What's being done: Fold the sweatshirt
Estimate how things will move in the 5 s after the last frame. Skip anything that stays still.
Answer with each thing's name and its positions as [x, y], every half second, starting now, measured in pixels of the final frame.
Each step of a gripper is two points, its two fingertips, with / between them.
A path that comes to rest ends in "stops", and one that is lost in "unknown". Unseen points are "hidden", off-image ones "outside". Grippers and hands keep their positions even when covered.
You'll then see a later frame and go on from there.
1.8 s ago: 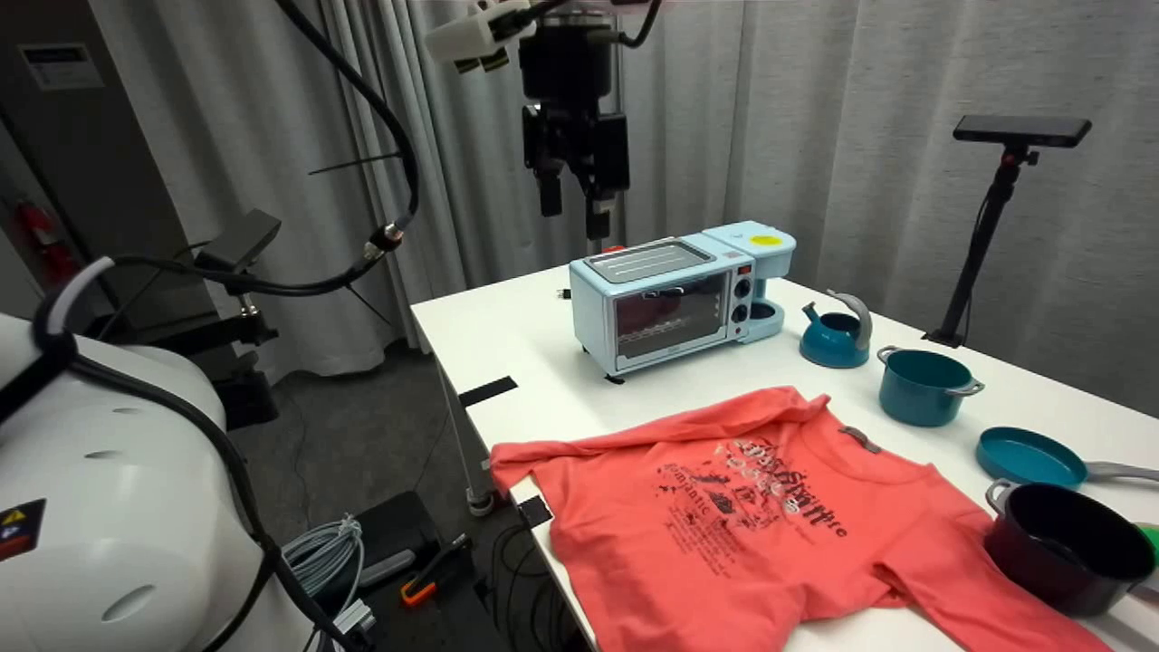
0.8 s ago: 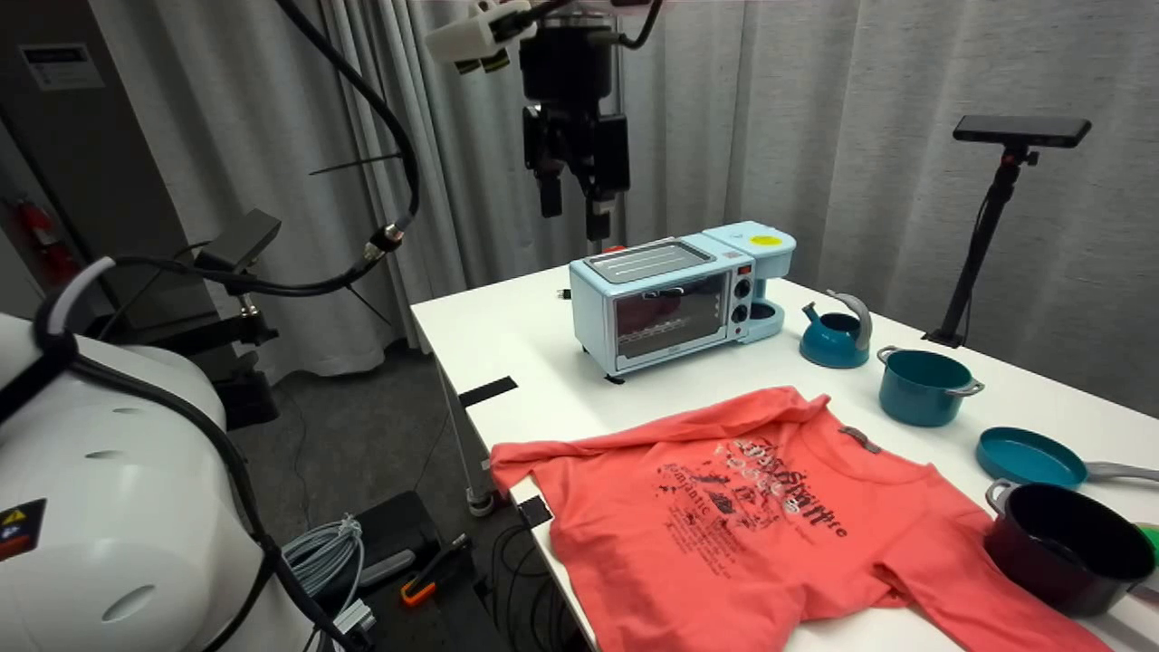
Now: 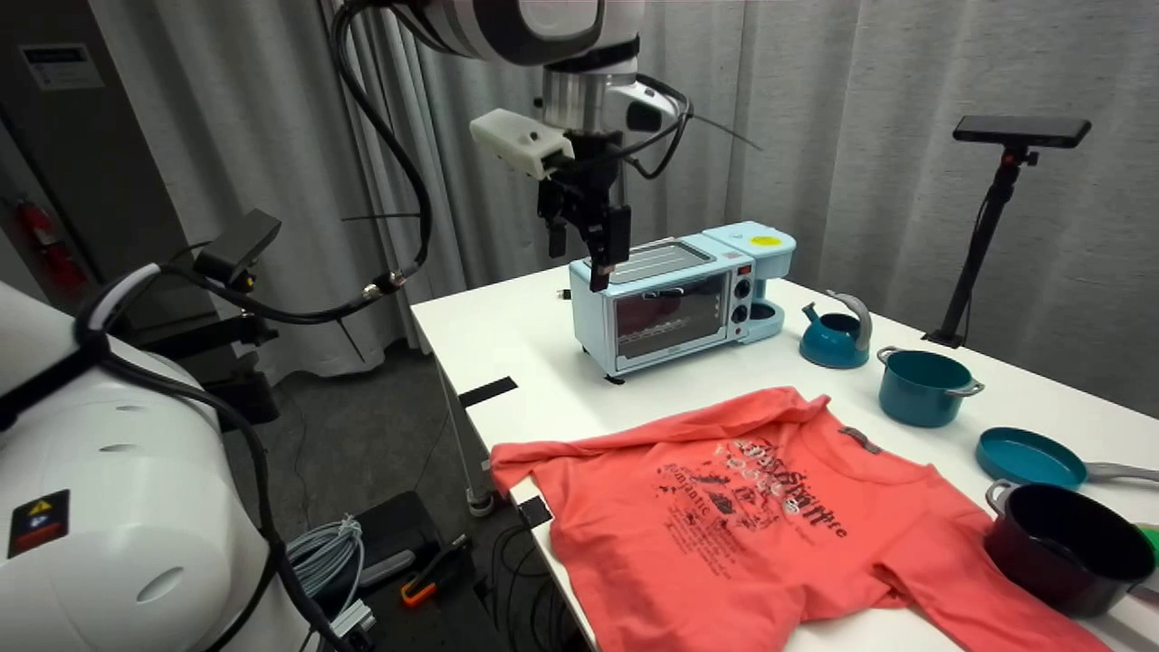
gripper: [600, 287]/[562, 257] [591, 300]/[554, 269] [582, 316]/[544, 289] [555, 349]/[515, 325] [530, 391]/[491, 368] [529, 400]/[489, 377] [532, 420]/[492, 398] [531, 434]/[491, 412] [536, 441]/[494, 422] [536, 442]/[495, 423] [545, 432]/[504, 415]

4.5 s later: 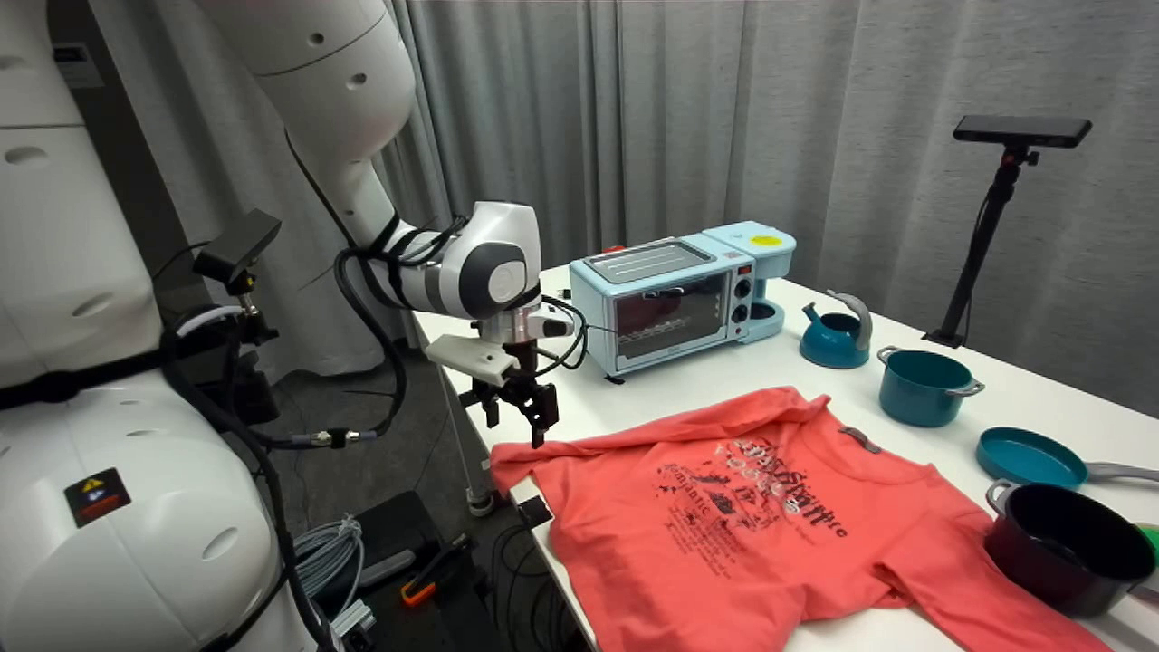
gripper: [536, 442]/[495, 423] [547, 430]/[505, 414] [557, 425]/[516, 410] [565, 424]/[527, 409] [561, 440]/[523, 425] [570, 439]/[531, 428] [568, 433]/[528, 423] [563, 438]/[526, 425] [551, 451]/[523, 439] [537, 446]/[530, 442] [547, 427]/[547, 427]

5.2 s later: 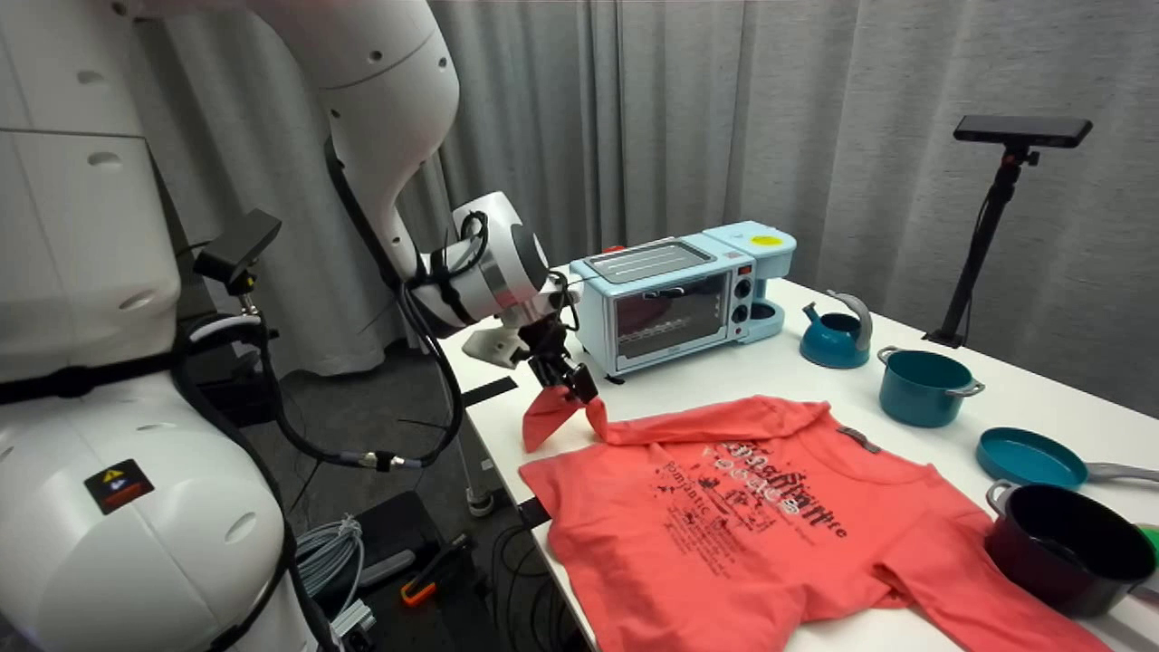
gripper: [575, 404]/[575, 404] [647, 366]/[647, 366] [716, 358]/[716, 358] [817, 363]/[817, 363] [885, 400]/[874, 397] [874, 402]/[848, 393] [840, 407]/[799, 386] [796, 423]/[750, 397] [794, 425]/[748, 399] [857, 398]/[808, 371] [956, 444]/[901, 400]

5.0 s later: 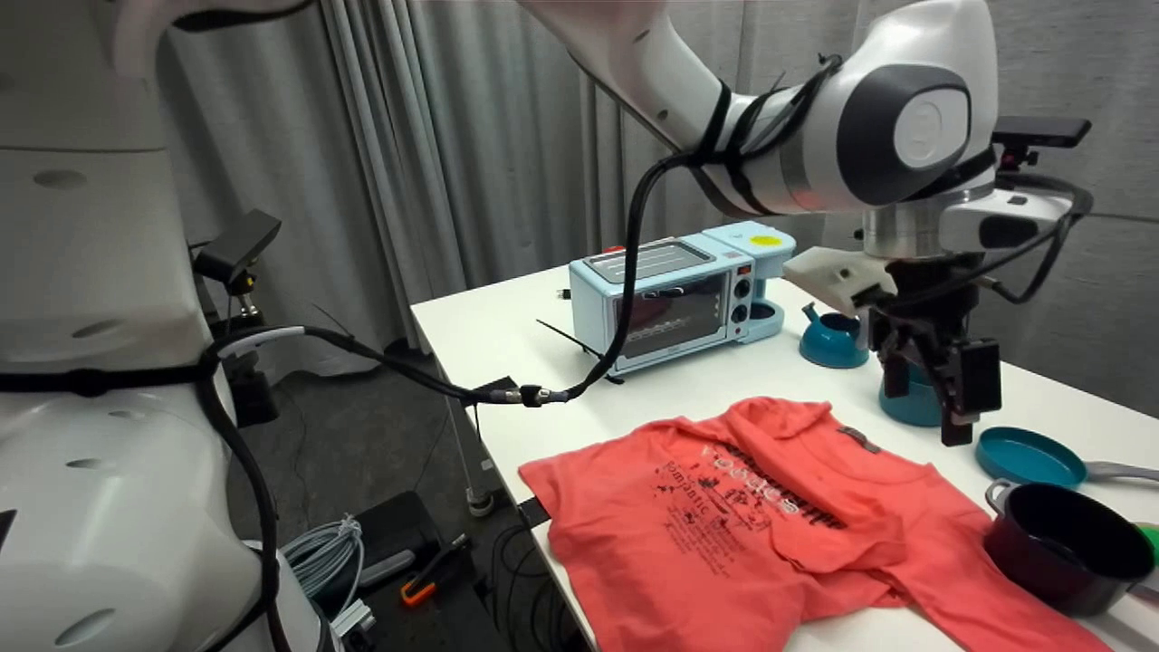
coral red sweatshirt: [780, 531] [780, 531] [780, 531] [780, 531] [780, 531] [780, 531] [780, 531] [781, 530] [782, 526] [766, 523] [751, 522]
gripper: [956, 444]/[901, 400] [940, 552]/[898, 494] [1004, 590]/[956, 524] [1059, 645]/[1009, 570] outside/[1048, 635] outside outside [1049, 623]/[1045, 615] [998, 502]/[994, 497] [874, 429]/[870, 425] [830, 413]/[810, 398]

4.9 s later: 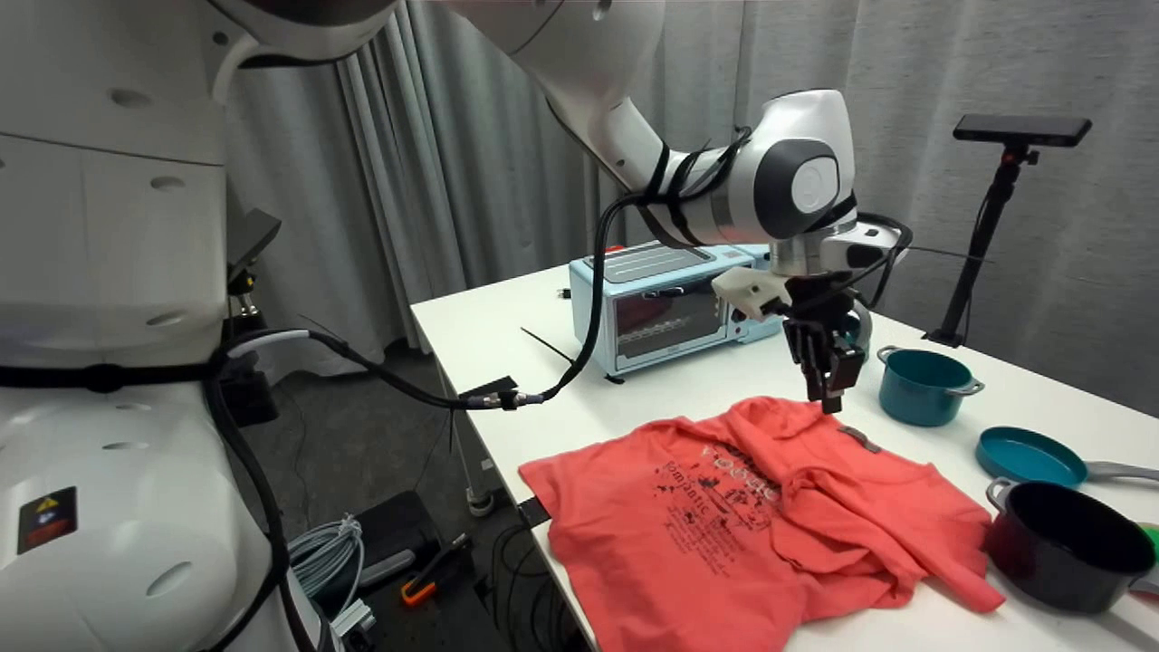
gripper: [833, 411]/[820, 401] [842, 410]/[804, 386] [842, 421]/[799, 390] [770, 435]/[729, 400] [690, 430]/[654, 397] [640, 434]/[607, 404] [604, 454]/[573, 424] [583, 463]/[551, 434] [590, 467]/[562, 441] [592, 468]/[577, 454] [589, 464]/[589, 463]

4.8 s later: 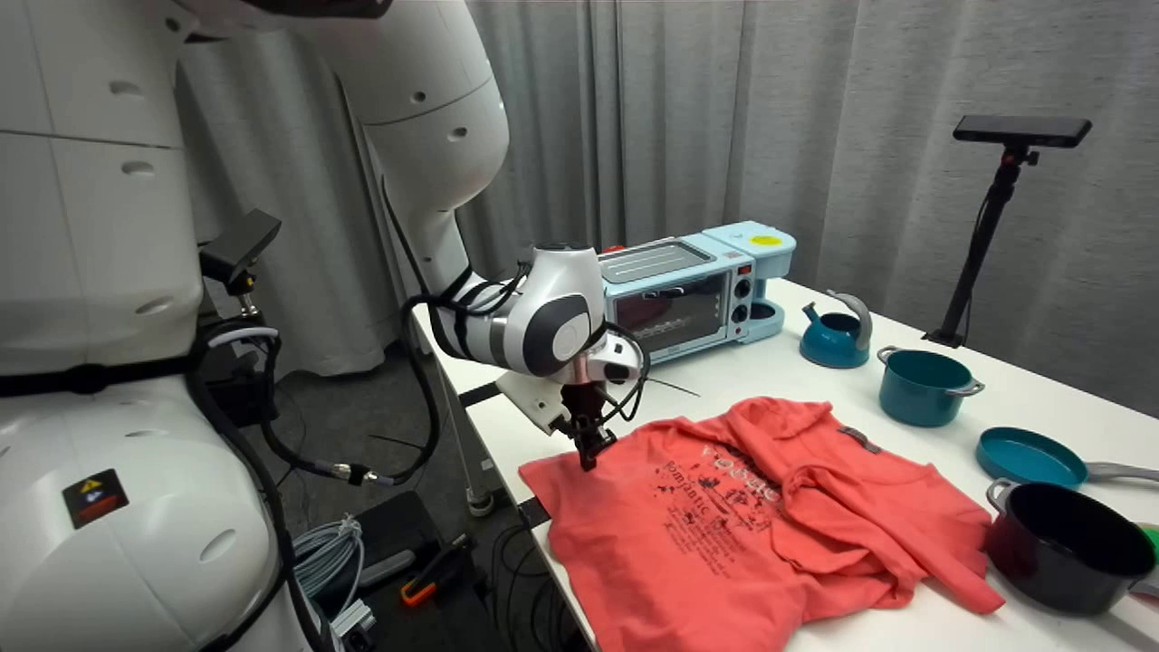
gripper: [589, 465]/[586, 462] [593, 467]/[587, 461] [603, 470]/[579, 447] [606, 471]/[575, 442] [602, 473]/[570, 445] [591, 480]/[560, 452] [582, 474]/[569, 462] [570, 453]/[570, 453] [579, 431]/[579, 431] [638, 405]/[638, 405] [714, 360]/[714, 360]

